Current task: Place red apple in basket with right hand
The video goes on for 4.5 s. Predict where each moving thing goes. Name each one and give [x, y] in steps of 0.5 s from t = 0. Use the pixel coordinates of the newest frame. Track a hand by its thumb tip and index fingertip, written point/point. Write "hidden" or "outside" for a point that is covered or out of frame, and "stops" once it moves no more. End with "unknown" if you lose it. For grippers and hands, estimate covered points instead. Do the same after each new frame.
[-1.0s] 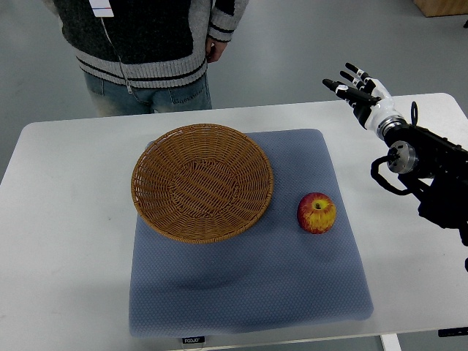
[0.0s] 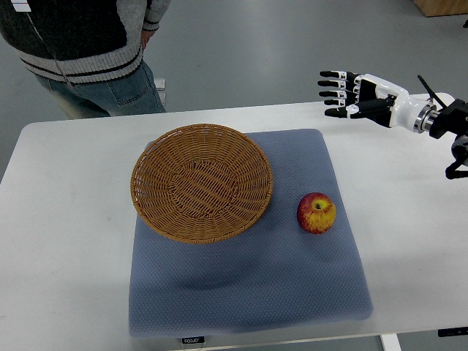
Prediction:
red apple: [317, 213] [317, 213] [317, 213] [317, 213] [316, 208] [304, 192] [264, 182] [224, 171] [213, 170] [214, 173]
right hand (white and black robot hand): [325, 113]/[320, 74] [331, 158]/[309, 120] [338, 200]/[301, 164] [338, 231]/[293, 198] [326, 229]/[288, 198] [310, 209]/[282, 185] [270, 198]/[244, 175] [231, 188]/[205, 165] [209, 172]/[181, 138] [200, 157]/[170, 113]
hand (bystander's human hand) on the left: [143, 47]/[142, 53] [141, 52]/[142, 56] [140, 54]/[143, 54] [139, 56]/[144, 53] [140, 55]/[145, 52] [141, 54]/[146, 50] [141, 55]/[146, 52] [141, 57]/[146, 53] [144, 57]/[150, 53] [148, 58]/[154, 53]

